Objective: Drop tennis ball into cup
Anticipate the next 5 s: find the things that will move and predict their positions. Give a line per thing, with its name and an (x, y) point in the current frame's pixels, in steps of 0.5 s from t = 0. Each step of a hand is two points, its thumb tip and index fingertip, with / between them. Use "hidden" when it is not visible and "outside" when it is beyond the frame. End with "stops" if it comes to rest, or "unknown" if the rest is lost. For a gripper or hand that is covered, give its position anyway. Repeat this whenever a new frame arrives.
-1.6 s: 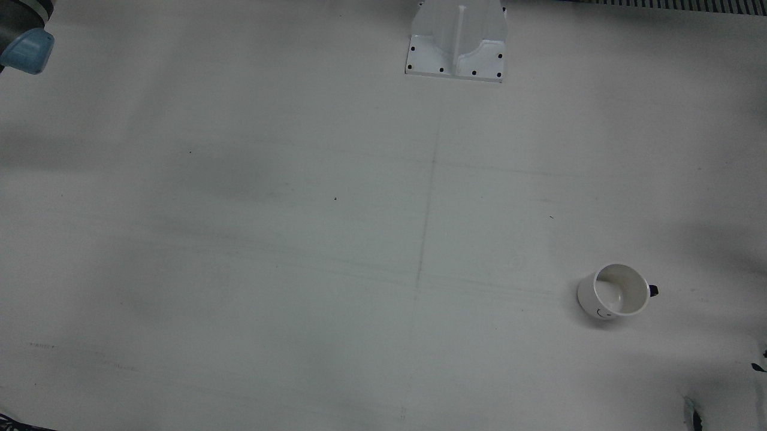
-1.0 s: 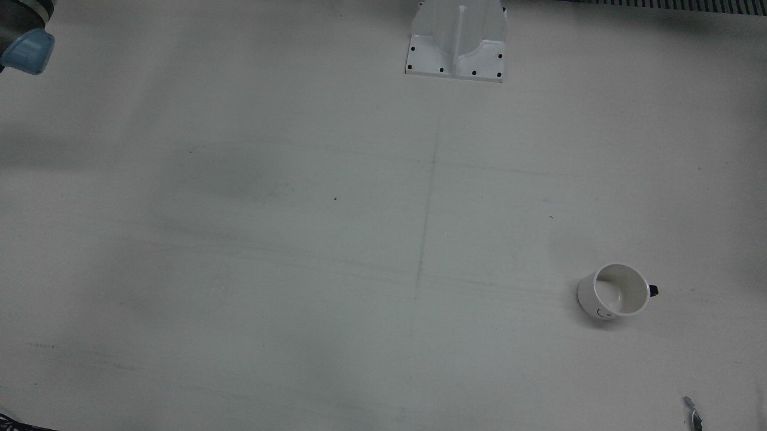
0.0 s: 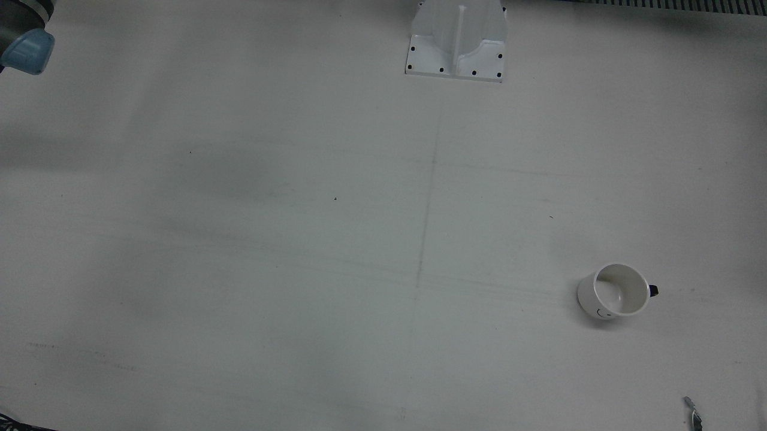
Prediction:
yellow tennis ball: hidden hidden hidden hidden hidden hidden (716, 255) (702, 261) (688, 266) (660, 274) (615, 285)
white and black five-fingered robot hand: outside outside outside outside outside outside (689, 243)/(672, 242) (676, 248)/(655, 250) (664, 253)/(638, 258) (650, 255)/(619, 284) (635, 253)/(601, 331)

